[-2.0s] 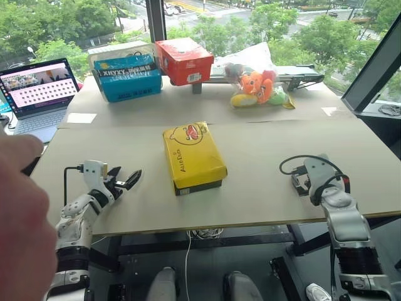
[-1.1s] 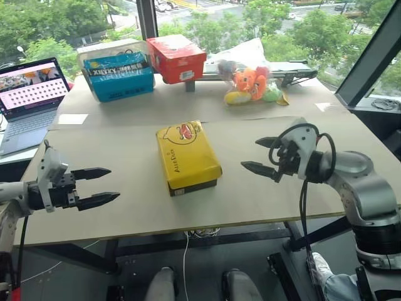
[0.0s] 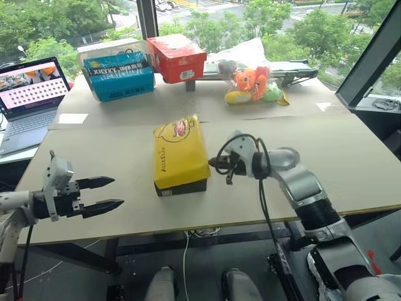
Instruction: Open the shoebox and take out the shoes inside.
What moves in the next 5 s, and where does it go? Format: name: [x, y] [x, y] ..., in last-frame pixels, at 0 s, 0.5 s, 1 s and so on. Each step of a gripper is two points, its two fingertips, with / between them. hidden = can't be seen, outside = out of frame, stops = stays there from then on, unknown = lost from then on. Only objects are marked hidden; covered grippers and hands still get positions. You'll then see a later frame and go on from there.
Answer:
yellow and black shoebox: [182, 157] [172, 148] [152, 150] [133, 154] [137, 162] [137, 162] [135, 162] [134, 162] [134, 162] [134, 162] [137, 166]
green sneaker with white sole: hidden [187, 159] [175, 163] [176, 161] stops
green sneaker with white sole: hidden [170, 164] [156, 167] [158, 165] [158, 163] [158, 163] [156, 163] [155, 164] stops
left gripper: [115, 179]/[124, 201] [111, 187]/[120, 208] [94, 199]/[105, 222] [98, 196]/[109, 219] [98, 196]/[109, 218] [108, 195]/[118, 219] [108, 183]/[119, 207] [112, 174]/[123, 196] [113, 178]/[124, 201] stops
right gripper: [207, 162]/[209, 161] [158, 140]/[159, 137] [125, 146]/[127, 143] [122, 165]/[123, 162] [132, 164]/[133, 162] [140, 114]/[143, 111] [164, 133]/[170, 125] [157, 144]/[167, 129] [163, 152]/[170, 137] [168, 149]/[170, 141] [170, 144]/[172, 139]

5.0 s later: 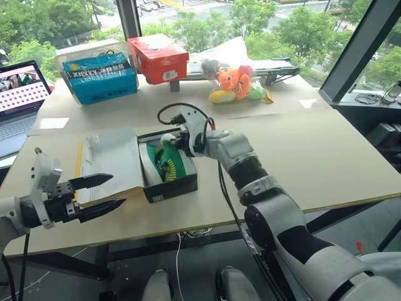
green sneaker with white sole: [175, 159] [172, 149] [171, 147] [185, 140] [230, 143] [243, 149] [248, 152] [248, 152] [253, 152] stops
left gripper: [113, 176]/[126, 199] [115, 177]/[127, 199] [116, 177]/[128, 201] [117, 176]/[129, 200] [119, 174]/[131, 197] [120, 173]/[130, 196] [121, 173]/[132, 196] [123, 176]/[133, 199] [112, 174]/[122, 198] stops
right gripper: [170, 144]/[172, 139] [170, 129]/[172, 125] [172, 129]/[174, 125] [189, 124]/[191, 120] [237, 128]/[239, 125] [246, 139]/[249, 135] [251, 145]/[254, 139] [231, 93]/[244, 85] [140, 161]/[154, 152] [144, 178]/[157, 160] [146, 181]/[160, 163]

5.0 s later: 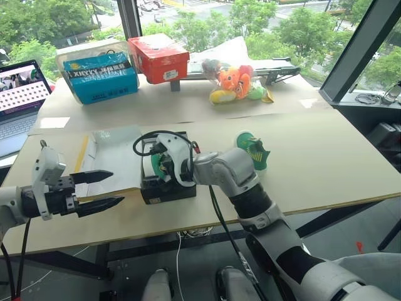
yellow and black shoebox: [138, 166] [138, 166] [139, 164] [157, 151] [158, 145] [159, 150] [153, 150] [153, 150] stops
green sneaker with white sole: [158, 166] [158, 166] [164, 163] [182, 151] [179, 145] [174, 143] [167, 134] [217, 136] [266, 138] [291, 140] [291, 142]
left gripper: [113, 173]/[125, 198] [115, 172]/[125, 197] [115, 172]/[125, 196] [117, 172]/[128, 196] [119, 172]/[129, 195] [119, 172]/[129, 195] [120, 172]/[130, 196] [122, 173]/[132, 196] [125, 173]/[134, 196] [128, 175]/[137, 198] [138, 182]/[145, 208]
right gripper: [146, 181]/[160, 163] [147, 179]/[160, 163] [151, 174]/[159, 164] [169, 159]/[175, 151] [175, 147]/[181, 142] [174, 142]/[180, 138] [170, 135]/[176, 131] [212, 142]/[219, 137] [255, 148]/[262, 142] [271, 158]/[285, 145] [271, 161]/[287, 148]

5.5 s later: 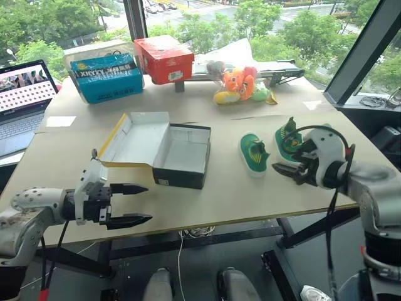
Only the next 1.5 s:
yellow and black shoebox: [158, 150] [161, 151] [165, 151] [166, 151]
left gripper: [148, 189]/[152, 217] [134, 184]/[145, 201] [115, 179]/[135, 182] [107, 177]/[131, 174]
right gripper: [271, 165]/[289, 151] [265, 174]/[284, 164] [264, 180]/[283, 172] [263, 183]/[284, 176]

